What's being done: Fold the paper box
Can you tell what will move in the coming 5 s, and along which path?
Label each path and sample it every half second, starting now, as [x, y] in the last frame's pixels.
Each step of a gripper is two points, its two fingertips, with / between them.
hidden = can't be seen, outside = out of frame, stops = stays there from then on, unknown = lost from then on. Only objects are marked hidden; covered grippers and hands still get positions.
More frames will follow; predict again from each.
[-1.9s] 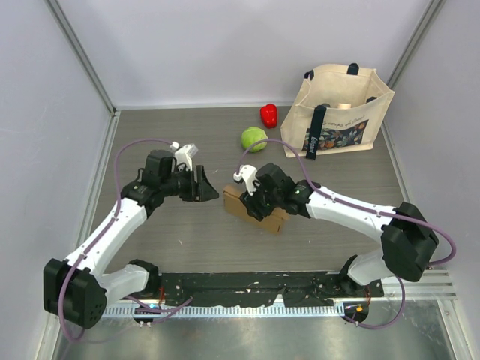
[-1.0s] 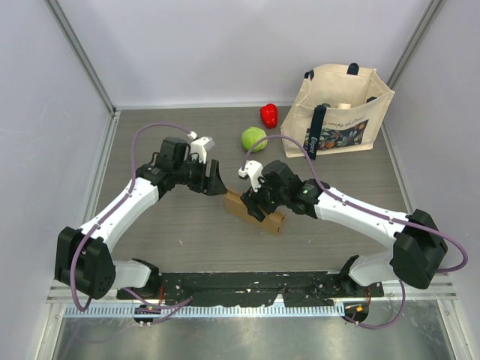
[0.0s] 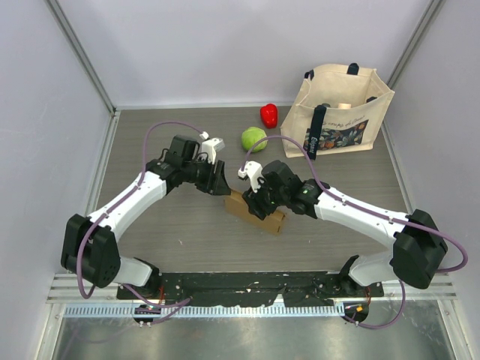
brown cardboard box: [255, 211] [257, 211] [257, 211] [257, 211] [255, 210] [252, 208] [253, 209] [255, 211] [256, 206] [259, 198] [262, 195]
robot's left gripper: [224, 189]/[231, 192] [225, 189]/[229, 191] [219, 186]/[226, 191] [223, 187]/[229, 190] [226, 188]/[228, 189] [225, 184]/[225, 184] [223, 193]/[223, 193] [223, 196]/[223, 196] [225, 196]/[225, 196] [227, 195]/[228, 195] [231, 188]/[231, 188]
robot's right gripper: [250, 212]/[258, 200] [251, 212]/[258, 201] [250, 212]/[259, 199] [250, 212]/[259, 199] [249, 214]/[257, 201] [249, 211]/[258, 198] [242, 208]/[256, 192] [239, 204]/[254, 190] [241, 204]/[256, 190] [245, 198]/[255, 190] [247, 191]/[253, 187]

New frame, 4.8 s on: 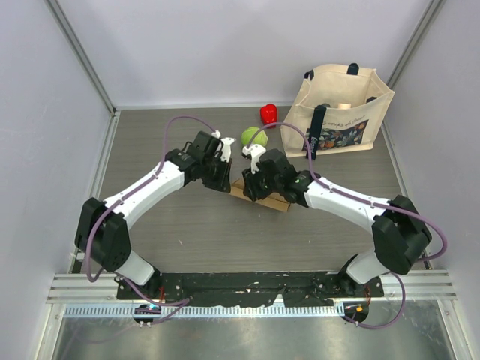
brown cardboard box: [261, 195] [263, 195] [264, 198] [264, 200] [263, 200] [265, 200] [268, 200] [267, 199] [262, 201] [260, 209] [258, 211]
robot's left gripper: [230, 191]/[231, 191] [231, 185]/[231, 185] [215, 200]/[227, 204] [216, 182]/[234, 181] [225, 188]/[243, 186] [233, 192]/[248, 188] [245, 193]/[251, 189] [238, 194]/[240, 188] [233, 202]/[236, 195] [231, 207]/[233, 198] [218, 208]/[227, 195]
robot's right gripper: [246, 192]/[252, 188] [245, 190]/[255, 184] [248, 199]/[265, 191] [289, 196]/[301, 201] [293, 200]/[296, 202] [297, 200]/[299, 201] [299, 200]/[301, 201] [265, 181]/[285, 178] [247, 219]/[259, 197] [253, 215]/[260, 200] [251, 217]/[256, 208]

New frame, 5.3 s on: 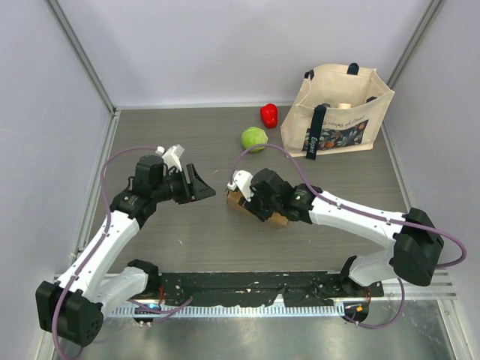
robot's left gripper: [204, 194]/[215, 192] [219, 189]/[226, 192] [222, 182]/[228, 184] [225, 186]/[229, 187] [228, 188]/[228, 188] [228, 191]/[228, 191] stops
robot's right gripper: [252, 212]/[256, 204] [249, 213]/[254, 205] [249, 213]/[254, 205] [249, 212]/[254, 204] [250, 213]/[254, 205] [251, 213]/[255, 205] [249, 212]/[255, 201] [257, 206]/[275, 194] [285, 216]/[295, 213] [283, 217]/[294, 214] [283, 214]/[298, 210]

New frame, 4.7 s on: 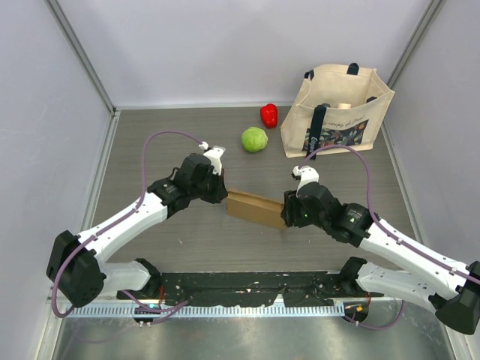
robot's left gripper: [227, 194]/[227, 194] [227, 194]/[227, 194] [227, 194]/[227, 194] [226, 193]/[226, 194] [227, 194]/[227, 194] [227, 194]/[227, 194] [227, 194]/[227, 194] [227, 194]/[228, 194] [228, 195]/[228, 195] [219, 202]/[229, 205] [218, 181]/[231, 177]
robot's right gripper: [282, 215]/[294, 211] [282, 209]/[296, 205] [286, 207]/[289, 206] [285, 207]/[287, 206] [284, 205]/[291, 204] [288, 204]/[289, 204] [290, 204]/[291, 204] [291, 205]/[291, 205] stops

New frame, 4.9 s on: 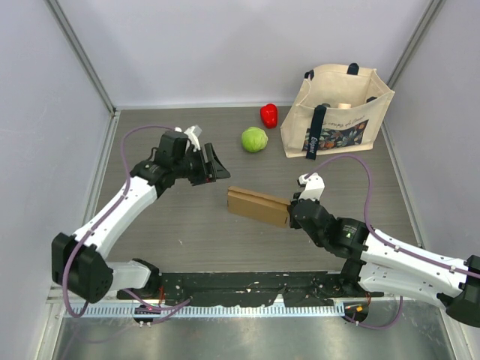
robot's left gripper: [216, 179]/[230, 175] [222, 188]/[232, 184] [227, 192]/[230, 190] [227, 192]/[230, 191] [225, 194]/[232, 192] [221, 190]/[228, 186] [226, 191]/[228, 190] [227, 192]/[227, 192] [219, 201]/[222, 200] [207, 208]/[218, 204] [216, 213]/[228, 208]
robot's right gripper: [290, 208]/[290, 208] [289, 208]/[289, 208] [285, 209]/[290, 209] [285, 203]/[300, 205] [287, 210]/[294, 211] [287, 208]/[291, 209] [287, 208]/[290, 208] [288, 208]/[290, 208] [283, 211]/[285, 212] [284, 227]/[293, 228] [282, 218]/[293, 219]

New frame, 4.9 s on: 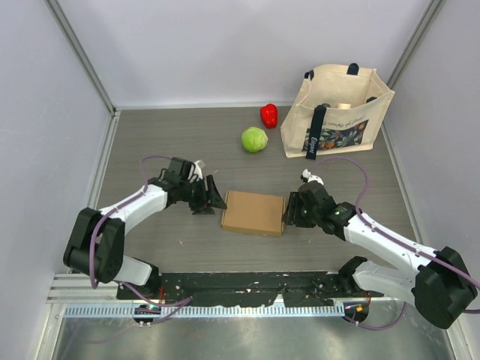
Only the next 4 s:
brown cardboard box: [253, 213] [261, 214] [266, 214] [313, 205] [337, 204] [357, 204] stops
robot's left gripper: [215, 212]/[226, 207] [231, 221]/[241, 219] [237, 224]/[245, 222] [283, 208]/[291, 205] [321, 207]/[327, 204] [329, 220]/[339, 216] [324, 214]/[334, 210] [319, 212]/[334, 205] [288, 196]/[306, 195]
robot's right gripper: [283, 219]/[294, 220] [278, 215]/[291, 216] [284, 214]/[296, 216] [328, 203]/[342, 213] [370, 192]/[382, 204] [374, 185]/[388, 199] [373, 191]/[387, 206] [373, 192]/[388, 209] [339, 165]/[360, 176]

